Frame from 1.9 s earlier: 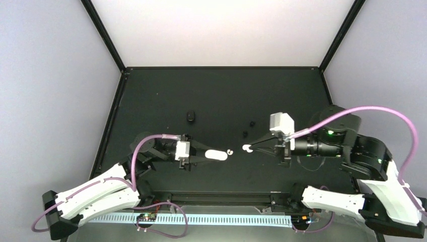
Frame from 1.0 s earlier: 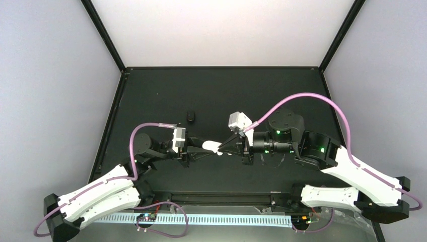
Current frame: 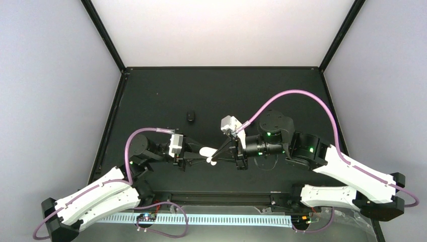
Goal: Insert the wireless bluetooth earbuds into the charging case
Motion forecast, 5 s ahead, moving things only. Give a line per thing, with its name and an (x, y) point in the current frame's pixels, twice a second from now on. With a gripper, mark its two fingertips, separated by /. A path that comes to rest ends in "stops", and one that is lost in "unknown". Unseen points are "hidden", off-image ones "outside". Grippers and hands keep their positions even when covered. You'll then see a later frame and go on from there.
white charging case: (209, 152) (209, 154) (212, 155) (216, 152) (215, 149) (214, 149) (215, 147) (216, 145) (216, 143) (213, 147) (210, 151)
white earbud: (211, 161) (216, 158) (222, 154) (223, 158) (219, 163) (219, 156) (219, 155) (223, 150) (234, 137) hidden hidden
left gripper: (209, 148)/(207, 159) (209, 151)/(207, 162) (212, 151)/(210, 162) (217, 148)/(215, 158) (217, 146)/(215, 157) (215, 146)/(214, 157) (215, 145)/(214, 156) (216, 142)/(215, 153) (217, 141)/(216, 152) (213, 145)/(212, 156) (210, 148)/(209, 160)
right gripper: (212, 156)/(212, 160) (217, 153)/(217, 156) (221, 149)/(222, 152) (222, 153)/(222, 156) (219, 157)/(219, 160) (219, 151)/(219, 154) (218, 150)/(219, 153) (222, 144)/(223, 148) (234, 133)/(235, 136) (238, 141)/(239, 145) (239, 151)/(241, 156)

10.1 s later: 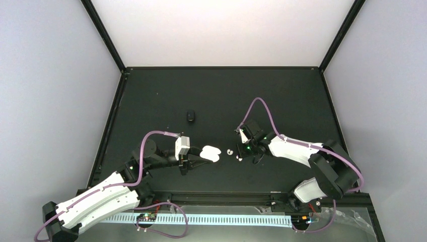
white charging case: (210, 154) (210, 154) (214, 154) (220, 156) (219, 157) (218, 158) (216, 159) (214, 158) (213, 158) (206, 159) (202, 160)
white earbud: (239, 158) (240, 156) (253, 141) (250, 144) (229, 149) (214, 153) (212, 153) (210, 153) (209, 155) (201, 159) (196, 160)
left gripper: (210, 151)/(209, 162) (210, 151)/(209, 162) (214, 152)/(212, 162) (220, 153)/(217, 164) (218, 154)/(215, 165) (217, 156)/(214, 166) (215, 156)/(212, 167) (213, 156)/(210, 166) (212, 156)/(209, 167) (206, 157)/(204, 168) (202, 158)/(201, 169)
right gripper: (238, 154)/(240, 158) (240, 153)/(242, 157) (253, 139)/(254, 142) (252, 141)/(251, 145) (230, 148)/(230, 153) (216, 153)/(215, 158) (213, 154)/(212, 158) (212, 153)/(210, 159) (228, 136)/(223, 150) (235, 143)/(234, 152) (225, 146)/(228, 153)

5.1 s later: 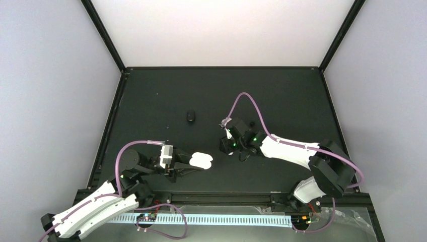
right gripper: (221, 145)/(225, 153) (221, 145)/(226, 154) (225, 147)/(228, 155) (229, 149)/(230, 156) (230, 149)/(231, 155) (230, 148)/(231, 154) (229, 149)/(229, 155) (228, 149)/(228, 155) (229, 148)/(228, 154) (227, 146)/(227, 152) (230, 145)/(230, 151)

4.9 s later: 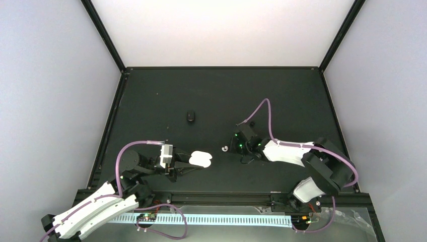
right gripper: (231, 145)/(230, 151) (227, 146)/(227, 152) (226, 139)/(226, 145) (226, 138)/(226, 144) (224, 140)/(224, 146) (221, 140)/(224, 146) (222, 140)/(223, 146) (222, 140)/(223, 146) (221, 140)/(223, 146) (219, 141)/(222, 146) (217, 142)/(219, 147)

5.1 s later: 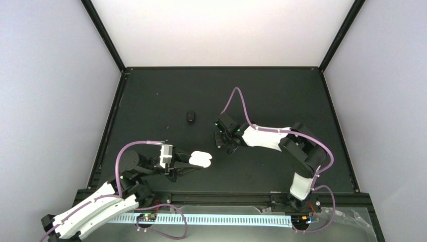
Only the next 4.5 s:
white charging case: (201, 159) (200, 160) (207, 161) (211, 162) (212, 164) (212, 164) (211, 163) (211, 163) (210, 161) (209, 159)
white earbud: (195, 159) (194, 160) (201, 160) (206, 161) (207, 162) (207, 162) (207, 161) (206, 161) (205, 159) (204, 158)
white earbud: (220, 145) (236, 132) (250, 145) (231, 163) (221, 164) (217, 164) (216, 164) (215, 163) stops
left gripper: (202, 157)/(200, 168) (200, 158)/(199, 168) (207, 159)/(204, 170) (211, 160)/(208, 171) (212, 162)/(209, 172) (212, 162)/(209, 172) (211, 161)/(208, 172) (211, 161)/(208, 171) (210, 159)/(207, 170) (208, 157)/(206, 168)
right gripper: (216, 142)/(219, 147) (237, 130)/(238, 134) (252, 143)/(252, 147) (234, 161)/(234, 164) (223, 163)/(223, 167) (218, 164)/(218, 168) (218, 163)/(217, 167) (217, 163)/(216, 166) stops

